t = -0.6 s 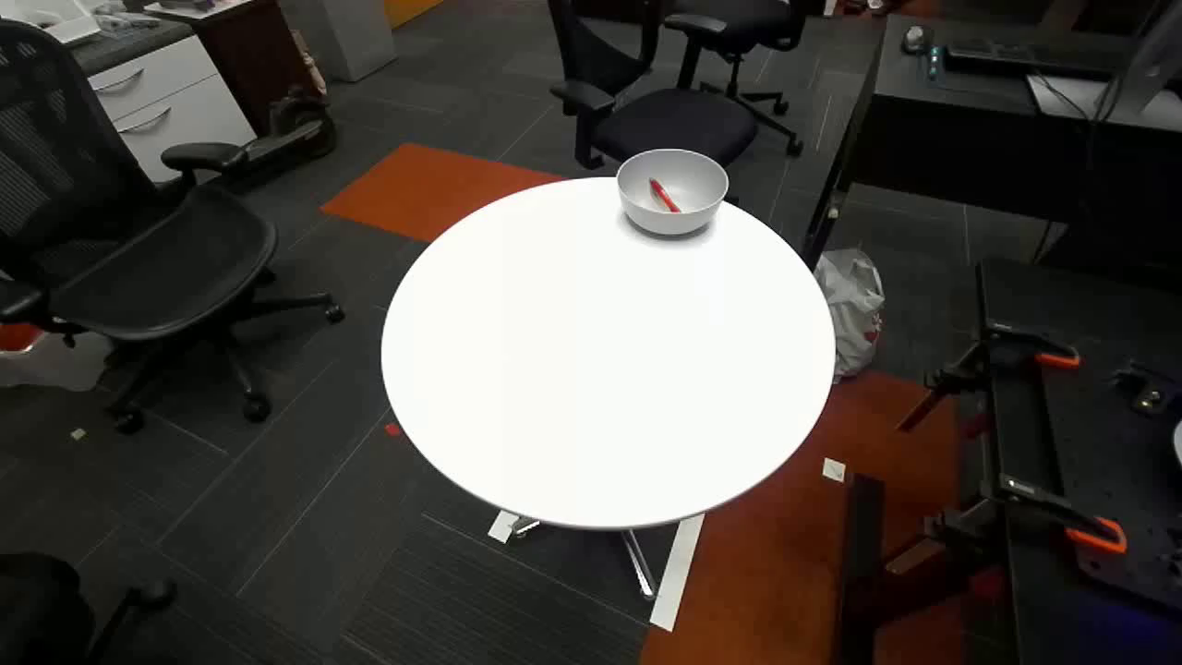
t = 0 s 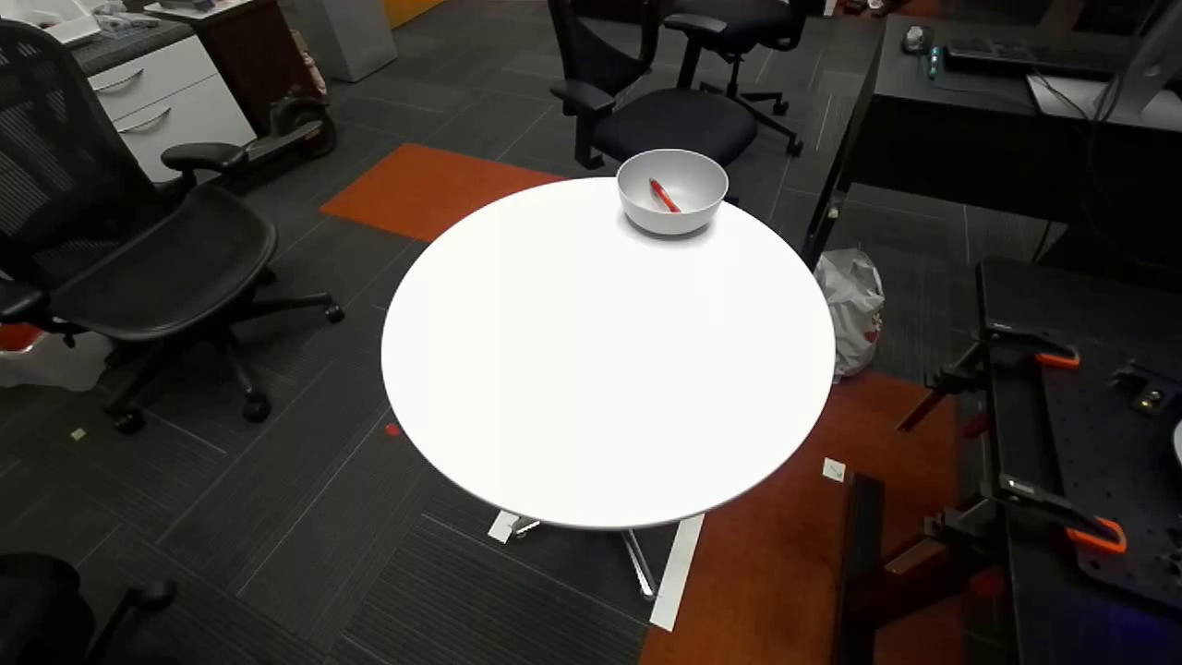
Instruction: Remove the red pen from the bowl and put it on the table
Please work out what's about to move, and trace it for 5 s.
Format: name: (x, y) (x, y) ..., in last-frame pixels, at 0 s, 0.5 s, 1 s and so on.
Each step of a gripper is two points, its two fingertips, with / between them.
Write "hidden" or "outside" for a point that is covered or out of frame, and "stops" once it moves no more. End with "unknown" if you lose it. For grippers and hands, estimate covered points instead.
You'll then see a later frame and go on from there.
red pen: (663, 196) (663, 196) (663, 196) (663, 196) (663, 196) (663, 196) (663, 196) (664, 196) (665, 195) (665, 188) (662, 133)
gripper: outside outside (770, 55)/(731, 72) (735, 105)/(690, 120) (716, 133)/(668, 147) (705, 156)/(658, 171) (694, 169)/(649, 185) (677, 181)/(646, 192) (659, 184)/(652, 186) (654, 169)/(647, 171) (650, 101)/(643, 104)

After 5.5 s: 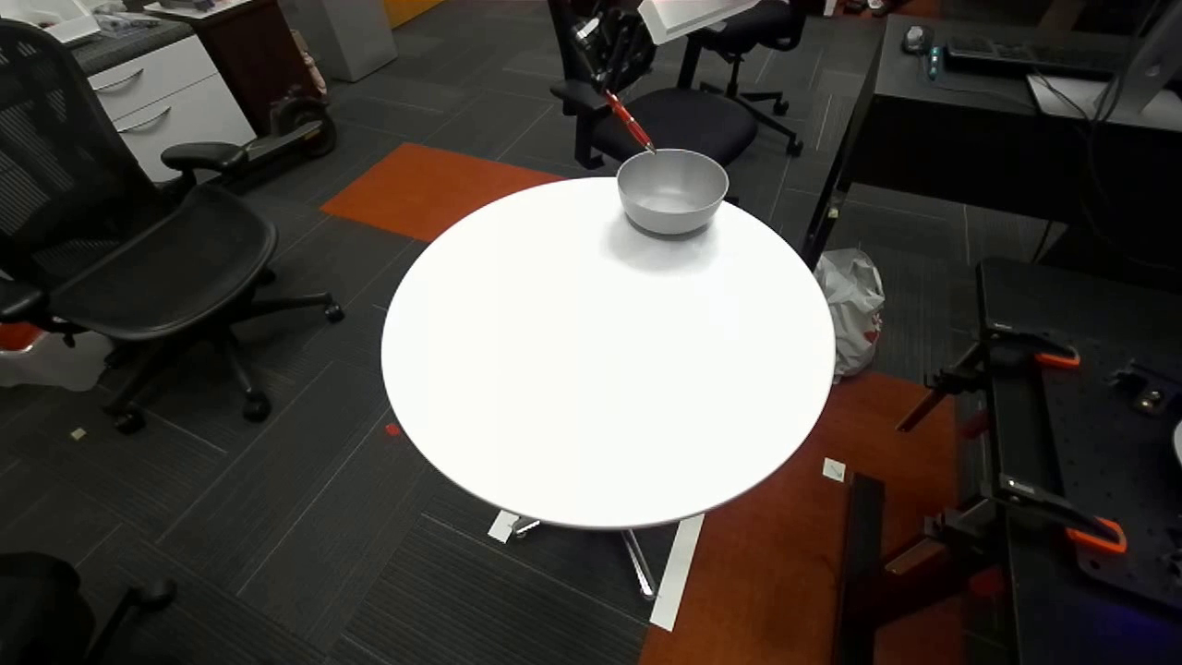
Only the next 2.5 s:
red pen: (628, 120) (606, 151) (584, 181) (574, 205) (589, 216) (589, 216)
gripper: (609, 83)/(601, 87) (561, 108)/(553, 112) (542, 151)/(535, 155) (551, 179)/(541, 185) (560, 162)/(525, 183) (558, 135)/(514, 160)

